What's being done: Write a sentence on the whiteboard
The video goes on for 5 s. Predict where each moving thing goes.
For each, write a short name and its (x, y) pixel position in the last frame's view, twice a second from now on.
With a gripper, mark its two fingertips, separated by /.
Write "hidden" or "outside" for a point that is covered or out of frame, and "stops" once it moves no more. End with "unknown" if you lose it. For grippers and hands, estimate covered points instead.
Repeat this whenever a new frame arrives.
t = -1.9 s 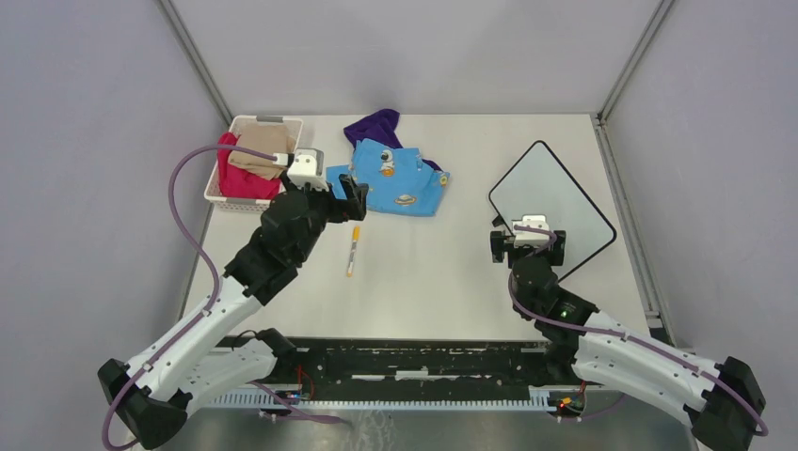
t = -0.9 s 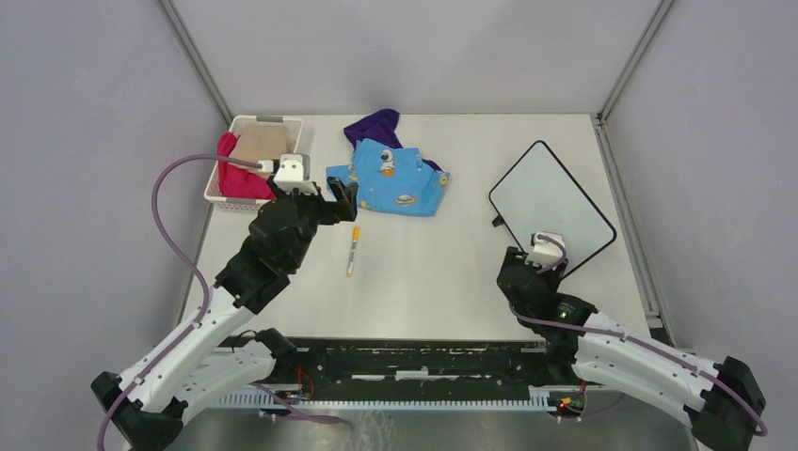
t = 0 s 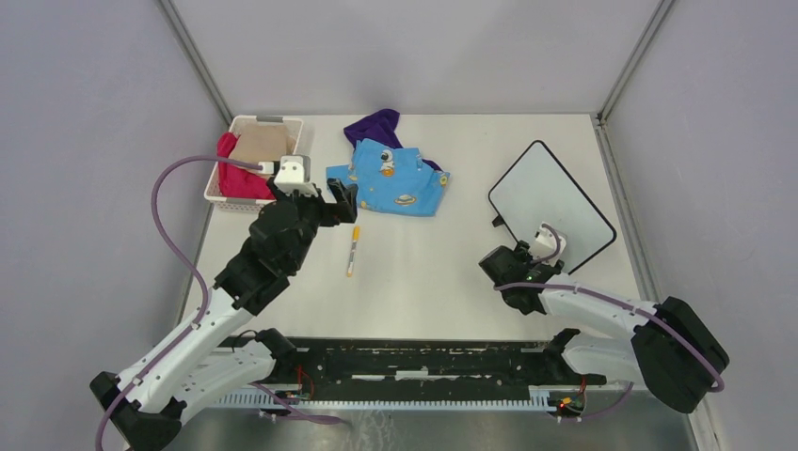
black-framed whiteboard: (552, 209) (553, 208) (553, 207) (554, 207) (516, 213) (477, 224) (453, 225) (441, 223) stops
robot's right gripper: (523, 265)/(544, 276) (527, 263)/(544, 273) (532, 265)/(541, 270) (537, 267)/(542, 270) (517, 269)/(523, 270) (495, 276)/(501, 275) (480, 270)/(485, 268) (478, 261)/(482, 260) (475, 261)/(486, 259) (474, 266)/(489, 262) (477, 259)/(483, 258)

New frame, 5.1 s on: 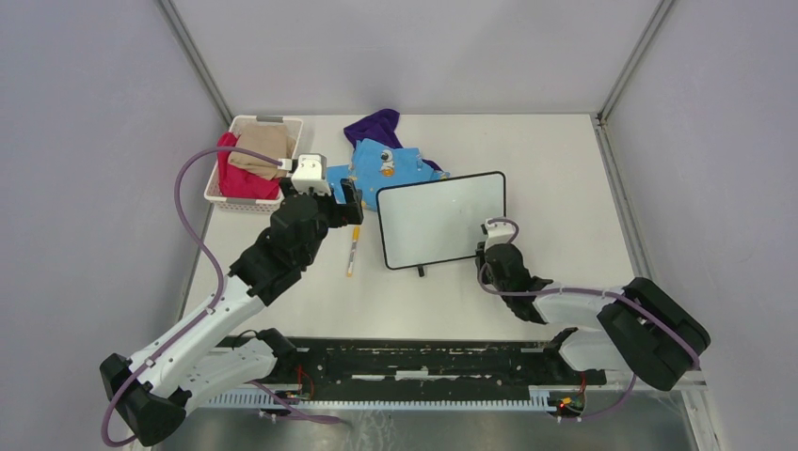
white marker pen: (353, 252) (353, 252) (353, 252) (353, 252) (353, 252) (353, 252) (353, 252) (350, 252) (344, 255) (338, 222) (357, 202)
yellow marker cap: (355, 233) (355, 233) (355, 233) (355, 233) (355, 233) hidden hidden hidden hidden (330, 182) (350, 174)
robot's left gripper: (321, 189)/(359, 190) (323, 190)/(361, 191) (323, 190)/(361, 191) (313, 193)/(352, 190) (319, 223)/(353, 219) (337, 239)/(362, 238) (343, 242)/(362, 241) (347, 240)/(356, 240) (349, 241)/(349, 241) (334, 204)/(334, 204) (355, 177)/(355, 177)
robot's right gripper: (479, 259)/(482, 258) (488, 262)/(492, 261) (480, 265)/(504, 263) (477, 265)/(505, 257) (482, 259)/(510, 249) (479, 261)/(507, 247) (481, 260)/(509, 246) (481, 261)/(509, 247) (480, 261)/(508, 248) (473, 256)/(499, 239) (426, 245)/(443, 220)

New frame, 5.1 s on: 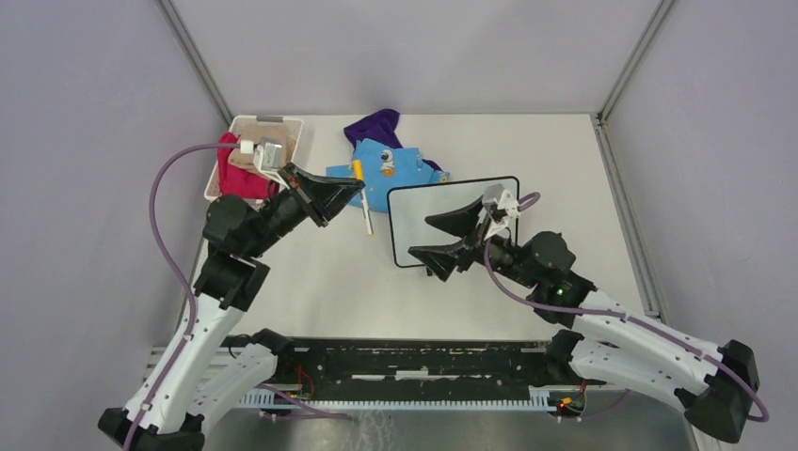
white marker pen: (364, 199) (377, 207) (380, 211) (384, 217) (388, 225) (389, 227) (386, 230) (383, 234) (398, 245) (434, 240) (462, 242)
yellow marker cap: (358, 171) (372, 177) (375, 182) (377, 190) (378, 199) (377, 198) (374, 200) (372, 202) (367, 199) hidden hidden
robot's left gripper: (362, 181)/(362, 181) (376, 187)/(376, 187) (380, 192)/(380, 192) (380, 189)/(382, 208) (389, 190)/(390, 206) (392, 203)/(392, 205) (387, 205)/(388, 207) (387, 206)/(387, 209) (389, 209)/(390, 211) (363, 181)/(365, 182) (337, 226)/(340, 225)
robot's right gripper: (410, 247)/(425, 218) (384, 224)/(396, 196) (374, 218)/(379, 204) (380, 221)/(380, 221) (383, 229)/(383, 229) (384, 229)/(384, 229) (381, 238)/(386, 217) (374, 231)/(374, 224) (390, 236)/(390, 236) (415, 238)/(415, 238) (470, 244)/(470, 244)

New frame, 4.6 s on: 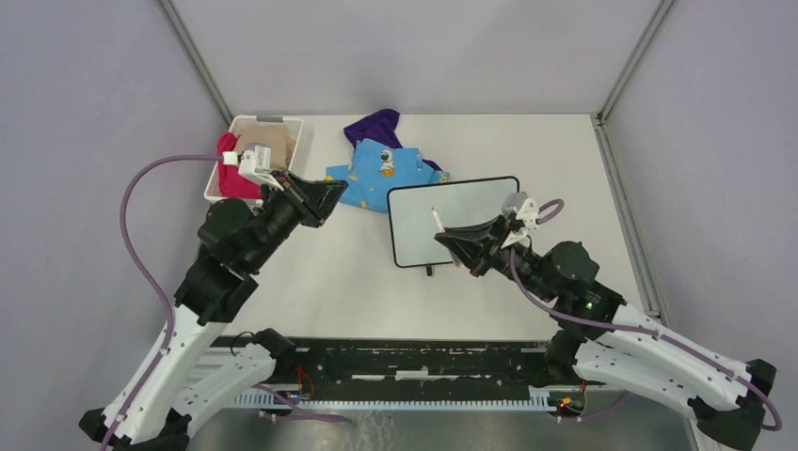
white marker pen: (445, 237) (468, 244) (483, 248) (481, 249) (480, 249) (480, 249) (469, 253) (444, 259) (429, 265) (427, 269) (426, 261)
robot's left gripper: (344, 181)/(347, 181) (336, 234)/(340, 234) (343, 244)/(346, 244) (347, 242)/(350, 242) (346, 242)/(351, 241) (345, 241)/(354, 240) (331, 199)/(354, 194) (394, 220)/(402, 238) (419, 242)/(421, 260) (424, 252)/(424, 257) (422, 248)/(422, 250)
robot's right gripper: (439, 230)/(439, 230) (474, 246)/(474, 246) (477, 250)/(477, 250) (476, 249)/(476, 249) (475, 249)/(475, 249) (475, 249)/(475, 249) (469, 249)/(469, 249) (432, 255)/(432, 255) (420, 262)/(420, 262) (420, 264)/(420, 264) (419, 270)/(424, 255)

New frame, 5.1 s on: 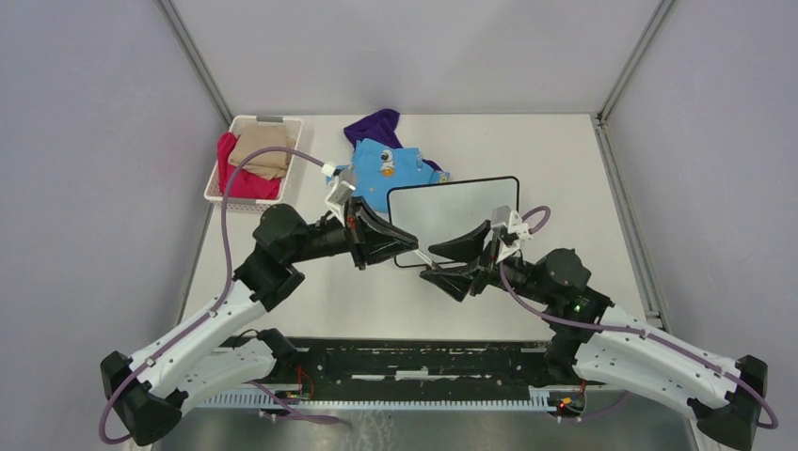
white marker pen: (425, 258) (424, 236) (422, 220) (421, 213) (421, 212) (422, 212) (423, 212) (424, 214) stops
robot's left gripper: (417, 239)/(418, 241) (405, 217)/(405, 218) (397, 200)/(397, 200) (394, 196)/(394, 197) (395, 194)/(395, 194) (399, 194)/(400, 195) (400, 195)/(400, 196) (401, 196)/(402, 197) (407, 199)/(408, 200) stops
robot's right gripper: (422, 271)/(428, 248) (424, 252)/(428, 231) (426, 232)/(427, 217) (422, 214)/(422, 206) (420, 209)/(420, 204) (419, 209)/(419, 205) (420, 207)/(420, 206) (422, 209)/(422, 207) (423, 211)/(424, 209) (422, 216)/(423, 210) (422, 217)/(423, 211)

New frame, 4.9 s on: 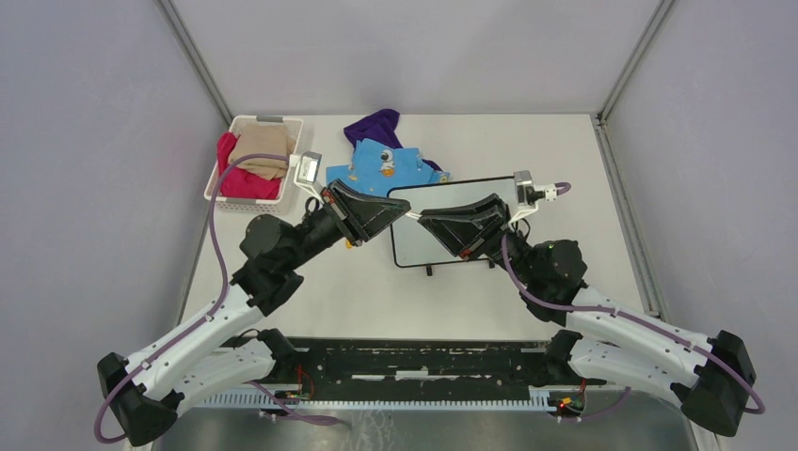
white marker pen: (425, 219) (426, 220) (426, 221) (427, 221) (438, 219) (470, 206) (475, 212) (481, 231) (481, 236) (498, 236) (508, 232)
robot's left gripper: (408, 201)/(408, 201) (408, 202)/(408, 202) (408, 202)/(408, 202) (407, 202)/(407, 202) (396, 201)/(404, 209) (341, 195)/(365, 204) (354, 204)/(381, 212) (365, 216)/(389, 224) (385, 235)/(404, 241) (417, 269)/(436, 277) (422, 269)/(439, 274)
robot's right gripper: (421, 217)/(422, 212) (424, 214)/(425, 211) (423, 216)/(424, 213) (423, 216)/(423, 215) (438, 213)/(439, 211) (471, 194)/(474, 193) (471, 200)/(474, 199) (478, 225)/(481, 223) (471, 231)/(474, 229) (495, 231)/(498, 230) (504, 228)/(507, 227)

